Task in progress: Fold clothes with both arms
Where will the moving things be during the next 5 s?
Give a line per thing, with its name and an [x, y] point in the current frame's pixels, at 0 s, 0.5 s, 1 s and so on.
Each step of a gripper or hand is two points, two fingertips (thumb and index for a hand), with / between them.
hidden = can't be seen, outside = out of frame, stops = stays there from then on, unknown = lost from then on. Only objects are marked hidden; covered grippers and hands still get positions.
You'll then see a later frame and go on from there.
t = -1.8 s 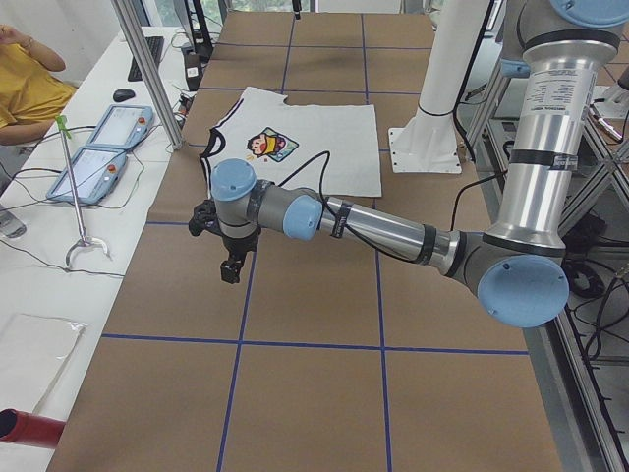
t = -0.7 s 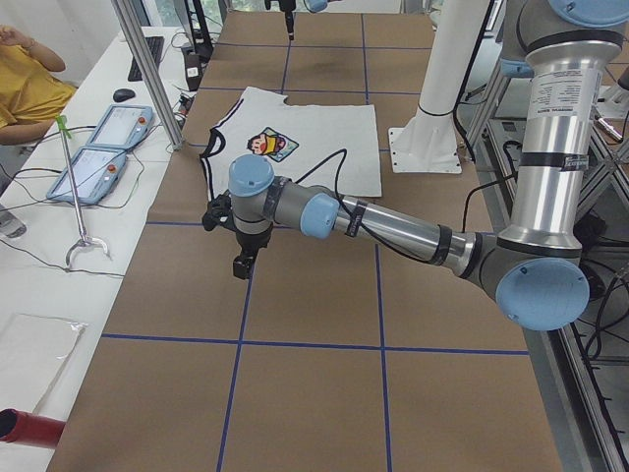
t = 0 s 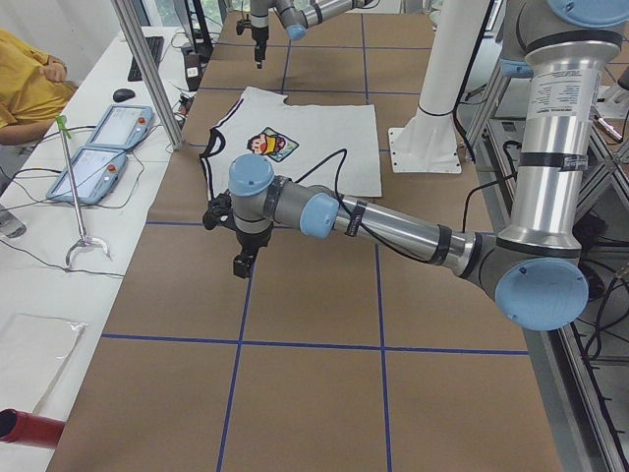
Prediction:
robot's left gripper: [247, 274]/[263, 247] [248, 271]/[264, 243] [249, 270]/[265, 242] [248, 269]/[265, 241] [248, 269]/[264, 241] [247, 268]/[264, 240] [247, 266]/[264, 238] [248, 263]/[264, 236] [248, 263]/[264, 235] stops
robot's right gripper: [261, 69]/[264, 61] [250, 79]/[254, 71] [247, 86]/[252, 78] [248, 90]/[253, 83] [249, 92]/[253, 86] [250, 92]/[252, 89] [250, 90]/[250, 90] [250, 96]/[250, 96] [248, 112]/[248, 112] [243, 119]/[243, 118] [240, 119]/[241, 119]

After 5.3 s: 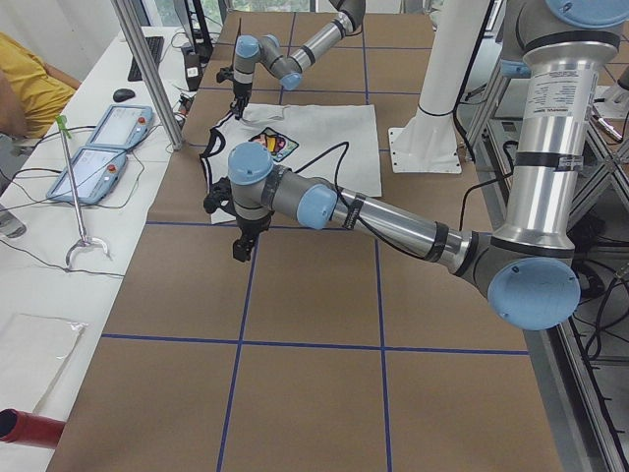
robot's left gripper: [245, 256]/[263, 229] [227, 235]/[243, 209] [228, 220]/[237, 195] [222, 232]/[227, 208] [218, 226]/[221, 204] [217, 225]/[219, 208] [218, 224]/[220, 210] [219, 225]/[220, 214] [219, 224]/[220, 217] [218, 210]/[218, 210] [222, 175]/[222, 174]
robot's right gripper: [237, 120]/[239, 118] [230, 110]/[240, 103] [250, 87]/[260, 83] [265, 68]/[274, 65] stops

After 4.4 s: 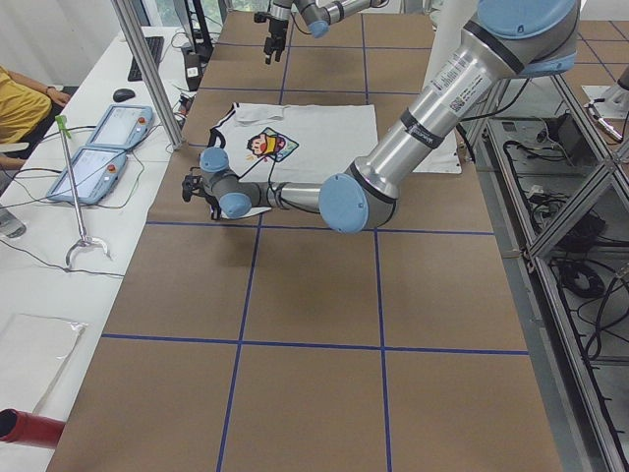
hand on the right: [65, 101]/[70, 102] [62, 105]/[67, 106] [60, 109]/[65, 110] [58, 112]/[63, 113] outside outside outside outside outside outside outside
robot's left gripper: [219, 214]/[219, 213] [220, 179]/[220, 179] [229, 163]/[229, 163] [224, 168]/[224, 168] [222, 173]/[222, 172] [232, 166]/[233, 152] [259, 167]/[262, 149] [284, 169]/[288, 146] [290, 169]/[294, 144] stops
robot's right gripper: [268, 65]/[277, 63] [269, 66]/[277, 63] [269, 66]/[278, 63] [269, 66]/[278, 63] [269, 66]/[278, 63] [277, 68]/[285, 65] [304, 82]/[312, 77] [323, 92]/[333, 87] [344, 104]/[354, 98] [359, 108]/[371, 101] [364, 108]/[375, 102]

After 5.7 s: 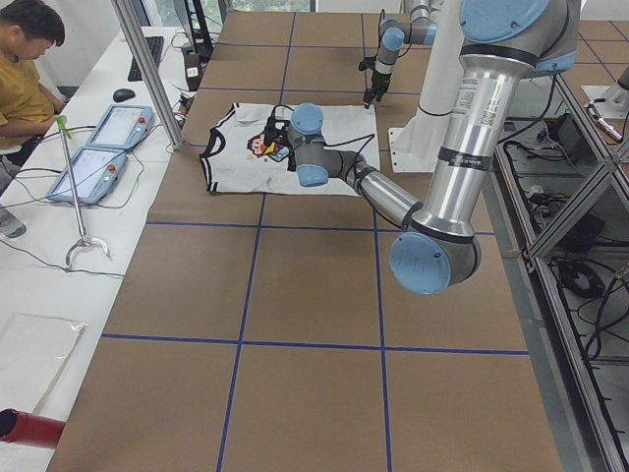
robot's left gripper: [290, 165]/[295, 140] [290, 167]/[295, 142] [290, 167]/[294, 142] [293, 168]/[295, 143] [320, 181]/[315, 160] [350, 185]/[343, 168] [371, 193]/[363, 178] [385, 198]/[376, 184] [384, 198]/[377, 187] [382, 200]/[376, 190] [379, 195]/[379, 195]

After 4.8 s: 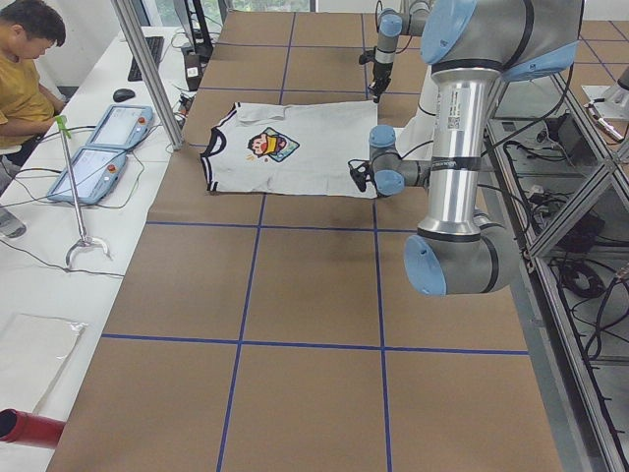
white printed T-shirt: [298, 148] [298, 147] [298, 145] [292, 144] [282, 146] [271, 147] [266, 147] [263, 147] [260, 147] stops
robot's left gripper: [380, 198]/[378, 194] [380, 188]/[380, 188] [384, 169]/[384, 169] [376, 155]/[375, 154] [321, 156]/[321, 156] [273, 167]/[273, 167] [244, 170]/[244, 169] [224, 176]/[224, 175] [215, 179]/[215, 178] [213, 182]/[213, 181] [209, 185]/[209, 178]
robot's right gripper: [376, 103]/[376, 103] [376, 102]/[376, 102] [381, 99]/[381, 99] [371, 92]/[371, 92] [334, 90]/[334, 90] [296, 82]/[296, 82] [269, 86]/[269, 86] [251, 92]/[251, 92] [244, 90]/[244, 90] stops

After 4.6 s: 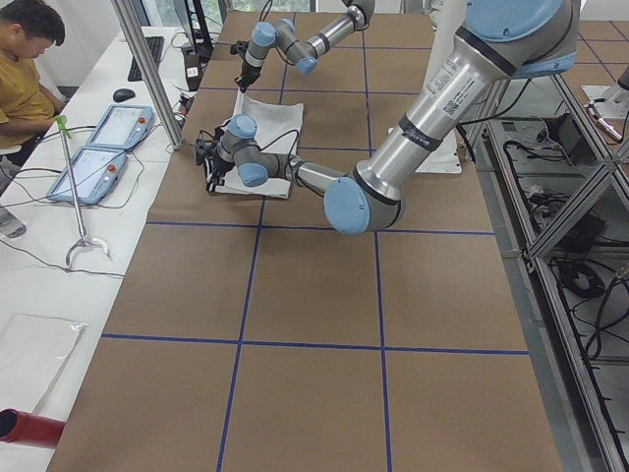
white printed T-shirt: [258, 147] [257, 148] [257, 148] [257, 148] [257, 148] [257, 148] [269, 142] [296, 129] [324, 122] [342, 120] [344, 121]
hand on the right: outside outside outside outside outside outside outside [57, 111]/[60, 115] [51, 119]/[53, 124] [42, 128]/[44, 134] [40, 130]/[42, 136]
robot's left gripper: [213, 182]/[213, 181] [207, 185]/[207, 177] [201, 185]/[202, 174] [201, 184]/[202, 172] [202, 183]/[202, 171] [201, 183]/[202, 171] [202, 181]/[202, 169] [219, 171]/[220, 159] [240, 163]/[239, 149] [288, 160]/[284, 146] [330, 170]/[322, 155]
robot's right gripper: [243, 92]/[243, 92] [240, 93]/[243, 91] [256, 91]/[263, 89] [284, 100]/[292, 97] [295, 108]/[302, 104] [297, 110]/[304, 106] [305, 105]/[305, 105] [342, 90]/[343, 90] [392, 92]/[392, 91] [397, 94]/[402, 89] [337, 90]/[351, 85]

